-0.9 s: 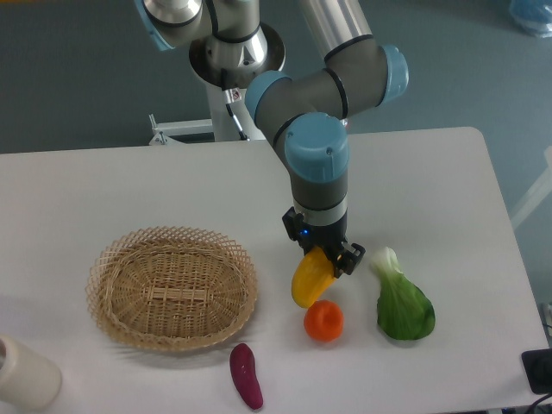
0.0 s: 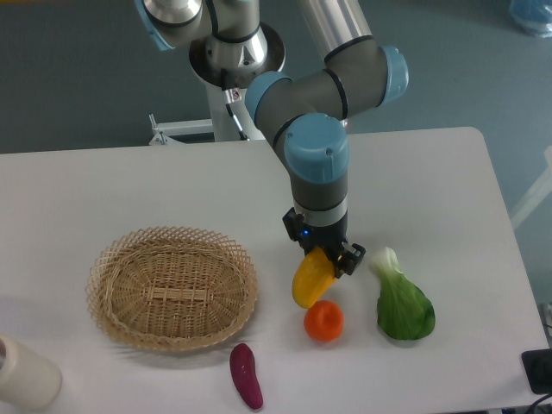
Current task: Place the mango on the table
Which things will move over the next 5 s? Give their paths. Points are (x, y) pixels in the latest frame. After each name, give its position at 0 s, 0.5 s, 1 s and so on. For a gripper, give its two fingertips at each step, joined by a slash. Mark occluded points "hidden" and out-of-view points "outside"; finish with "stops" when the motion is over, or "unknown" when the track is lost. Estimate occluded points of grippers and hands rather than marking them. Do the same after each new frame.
yellow mango: (313, 276) (319, 256) (321, 235) (305, 208) (296, 203) (287, 198) (301, 200) (317, 201) stops
gripper: (336, 272)/(316, 260) (338, 262)/(320, 250) (344, 231)/(330, 216) (321, 211)/(309, 195) (304, 204)/(294, 189) (301, 202)/(289, 184) (305, 206)/(285, 177) (308, 210)/(286, 178) (334, 235)/(302, 207) (364, 252)/(329, 223) (383, 259)/(344, 227)

